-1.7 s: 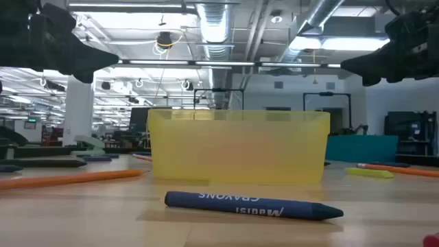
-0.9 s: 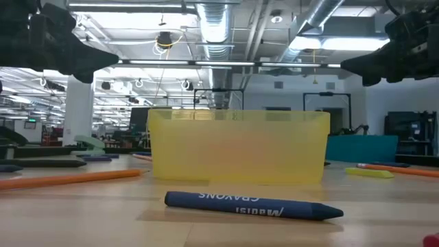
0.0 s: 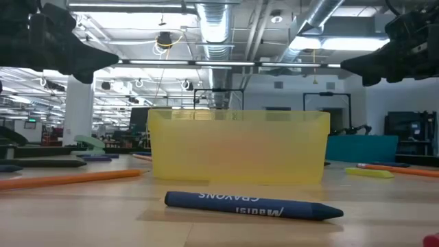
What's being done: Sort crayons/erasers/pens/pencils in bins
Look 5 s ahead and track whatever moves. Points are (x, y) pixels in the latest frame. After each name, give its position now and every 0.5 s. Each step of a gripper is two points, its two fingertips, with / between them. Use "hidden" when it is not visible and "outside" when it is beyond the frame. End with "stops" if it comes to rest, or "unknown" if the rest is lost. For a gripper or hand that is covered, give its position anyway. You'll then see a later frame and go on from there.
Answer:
robot's left gripper: (118, 60)/(118, 60) (118, 59)/(118, 59) (119, 54)/(119, 54) (132, 78)/(132, 78) (138, 87)/(138, 87) (125, 115)/(125, 115) (110, 139)/(110, 139) (109, 150)/(108, 152) (108, 154)/(107, 155) (105, 153)/(105, 155) (111, 145)/(111, 147)

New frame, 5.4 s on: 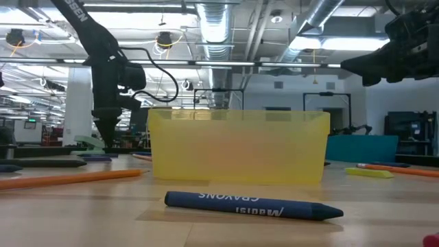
dark blue pen: (97, 156) (97, 156) (97, 156) (97, 156) (97, 156) (96, 156) (94, 156) (94, 156) (102, 149) (123, 132) (144, 116)
robot's left gripper: (110, 145)/(109, 147) (111, 145)/(111, 147) (112, 145)/(111, 147) (113, 146)/(112, 149) (113, 157)/(112, 160) (113, 158)/(112, 159) (109, 147)/(112, 150) (91, 157)/(94, 162) (94, 161)/(95, 163) (97, 155)/(97, 156) (113, 141)/(112, 141)

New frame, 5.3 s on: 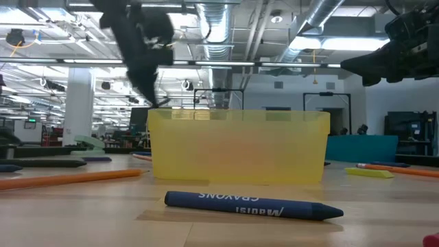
dark blue pen: (157, 106) (211, 95) hidden hidden hidden hidden hidden hidden hidden hidden hidden
robot's left gripper: (159, 107)/(159, 106) (224, 106)/(224, 106) (236, 150)/(236, 150) (235, 153)/(235, 153) (236, 151)/(237, 151) (251, 116)/(251, 116) (240, 89)/(240, 89) (209, 80)/(209, 80) (193, 82)/(193, 82) (182, 83)/(182, 83) (179, 81)/(179, 81)
robot's right gripper: (343, 65)/(343, 66) (343, 65)/(343, 66) (343, 65)/(343, 66) (343, 65)/(343, 66) (343, 65)/(343, 66) (343, 65)/(343, 66) (343, 65)/(343, 66) (343, 57)/(342, 57) (344, 49)/(343, 50) (342, 49)/(342, 49) (330, 81)/(330, 81)

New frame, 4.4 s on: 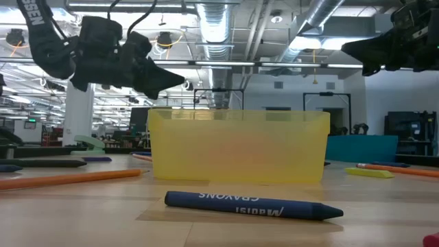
black pen: (312, 162) (312, 162) (312, 162) (312, 162) (312, 162) (312, 162) (312, 162) (313, 162) (316, 161) (317, 157) (315, 138)
robot's left gripper: (184, 81)/(184, 81) (179, 81)/(179, 81) (178, 81)/(178, 81) (178, 83)/(178, 83) (178, 84)/(178, 84) (178, 87)/(178, 87) stops
robot's right gripper: (343, 47)/(343, 47) (332, 76)/(332, 76) (323, 87)/(323, 87) (320, 105)/(322, 106) (312, 124)/(318, 125) (308, 144)/(317, 144) (302, 159)/(311, 157) (305, 168)/(310, 166) (309, 169)/(312, 168) (310, 163)/(311, 162) (312, 138)/(312, 138)

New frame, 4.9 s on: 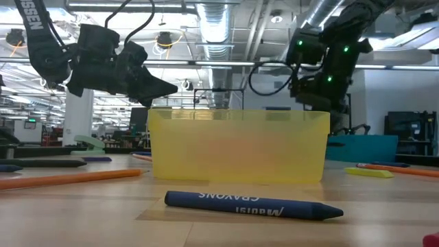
black pen: (321, 143) (289, 119) (270, 104) hidden hidden hidden hidden hidden hidden hidden hidden
robot's left gripper: (177, 90)/(177, 90) (177, 90)/(177, 90) (177, 90)/(177, 90) (177, 91)/(177, 91) (177, 91)/(177, 91) (177, 91)/(177, 91) (177, 92)/(177, 92) (177, 92)/(177, 92) (177, 92)/(177, 92) (176, 96)/(176, 96) (179, 114)/(179, 114)
robot's right gripper: (312, 144)/(313, 144) (297, 116)/(298, 116) (253, 113)/(253, 112) (233, 129)/(233, 128) (229, 133)/(229, 133) (232, 141)/(232, 141) (232, 144)/(232, 144) (232, 146)/(232, 145) (231, 126)/(231, 125) (241, 99)/(241, 99) (264, 81)/(264, 81)

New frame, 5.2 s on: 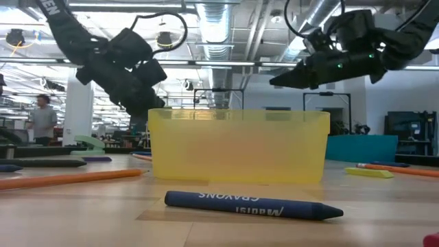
robot's left gripper: (174, 128)/(174, 128) (176, 125)/(176, 125) (194, 101)/(194, 101) (159, 130)/(159, 130) (144, 135)/(144, 135) (140, 133)/(146, 129) (153, 129)/(148, 131) (153, 152)/(145, 154) (148, 159)/(141, 160) (141, 161)/(140, 161) (136, 144)/(135, 144)
robot's right gripper: (270, 80)/(270, 80) (273, 84)/(273, 84) (270, 77)/(270, 77) (266, 79)/(266, 79) (267, 86)/(267, 86) (266, 80)/(266, 80) (264, 70)/(264, 70) (265, 68)/(265, 68) stops

